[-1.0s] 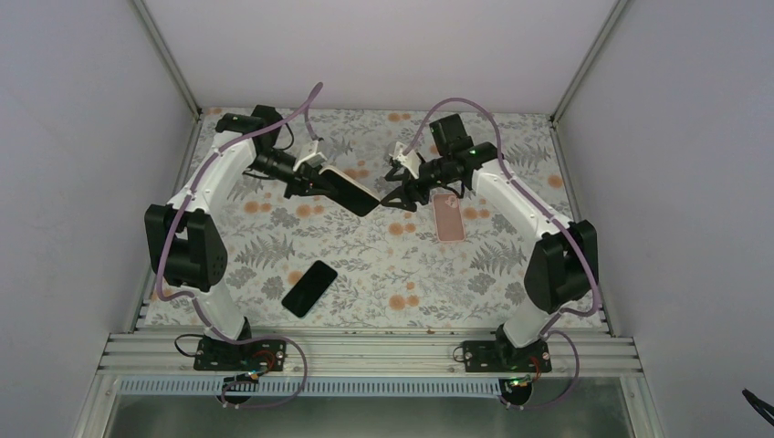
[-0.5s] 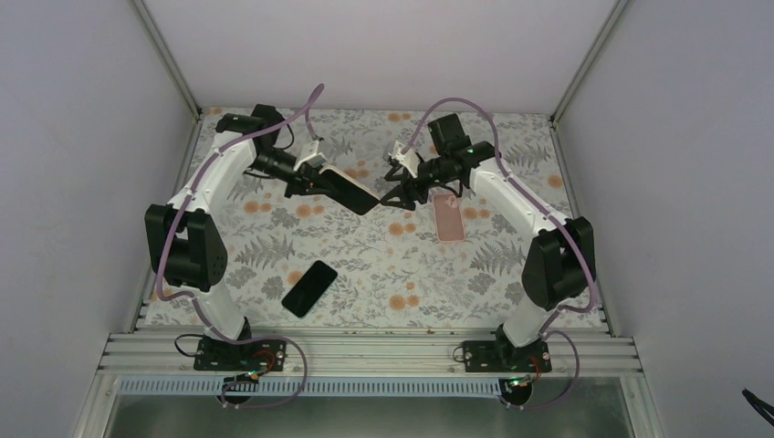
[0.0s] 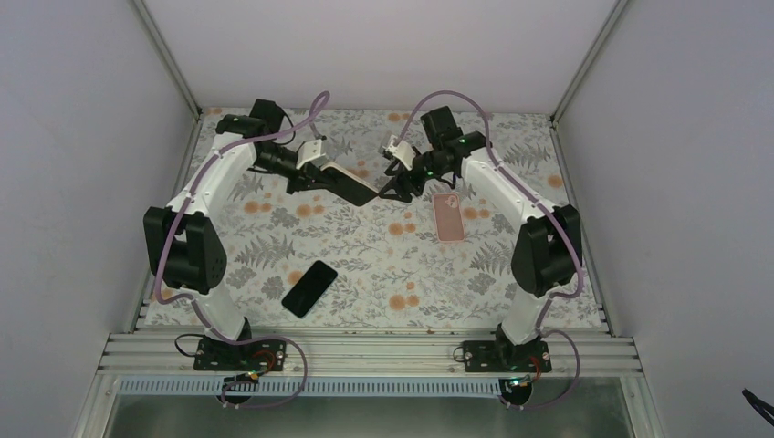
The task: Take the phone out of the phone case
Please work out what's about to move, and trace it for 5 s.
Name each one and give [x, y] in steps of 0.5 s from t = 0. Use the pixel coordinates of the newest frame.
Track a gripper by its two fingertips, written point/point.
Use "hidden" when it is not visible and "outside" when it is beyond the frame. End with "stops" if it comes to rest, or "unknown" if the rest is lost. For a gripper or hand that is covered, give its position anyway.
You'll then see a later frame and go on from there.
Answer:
black phone with blue edge: [348, 185] [350, 185] [350, 186] [351, 187] [351, 190] [344, 202] [334, 195] [346, 153] [375, 91] [371, 85] [370, 84]
beige phone case: [348, 184] [350, 184] [350, 184] [351, 185] [351, 189] [344, 201] [335, 194] [346, 152] [376, 91] [372, 85] [371, 84]
robot's left gripper: [338, 184]/[338, 187] [340, 185]/[340, 188] [342, 183]/[341, 187] [344, 187]/[344, 191] [343, 188]/[343, 192] [337, 198]/[336, 202] [325, 197]/[325, 200] [325, 134]/[333, 173] [372, 112]/[395, 151] [359, 93]/[392, 123] [357, 92]/[390, 121]
robot's right gripper: [381, 193]/[389, 172] [382, 194]/[391, 173] [383, 192]/[392, 171] [384, 184]/[394, 162] [380, 189]/[389, 167] [357, 207]/[364, 182] [342, 208]/[341, 204] [370, 162]/[371, 161] [383, 98]/[385, 97] stops

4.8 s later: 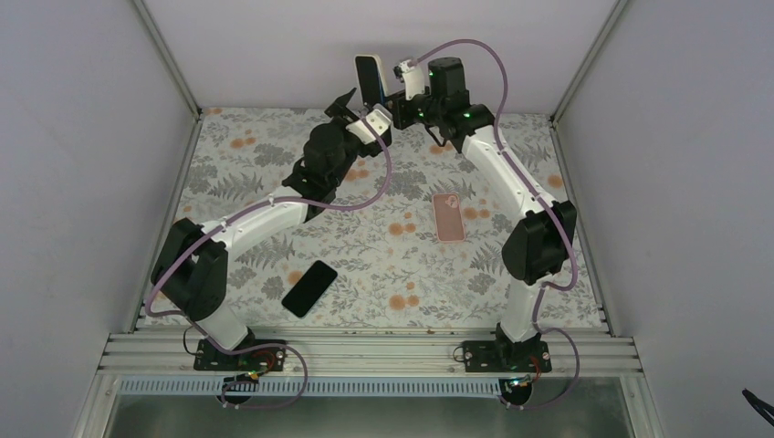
black phone with blue edge: [370, 85] [370, 83] [372, 78] [374, 74] [364, 77] [364, 82] [337, 139] [314, 193] [308, 223] [313, 219] [318, 222]
beige phone case: [371, 85] [371, 83] [374, 78] [376, 74] [366, 77] [368, 82] [408, 141] [410, 220] [402, 262] stops
robot's left gripper: [355, 90]/[389, 119] [355, 93]/[387, 121] [349, 86]/[381, 113] [346, 78]/[377, 99] [354, 97]/[369, 105] [362, 104]/[363, 105] [327, 148]/[329, 149] [300, 224]/[300, 225] [307, 222]/[303, 243] [315, 212]/[315, 233] [379, 162]/[382, 202]
robot's right gripper: [380, 103]/[382, 102] [380, 102]/[383, 101] [378, 99]/[380, 98] [374, 96]/[376, 95] [362, 102]/[364, 100] [367, 106]/[369, 105] [427, 146]/[429, 145] [413, 264]/[414, 263] [412, 268]/[426, 253] [408, 250]/[423, 229] [406, 237]/[422, 215]

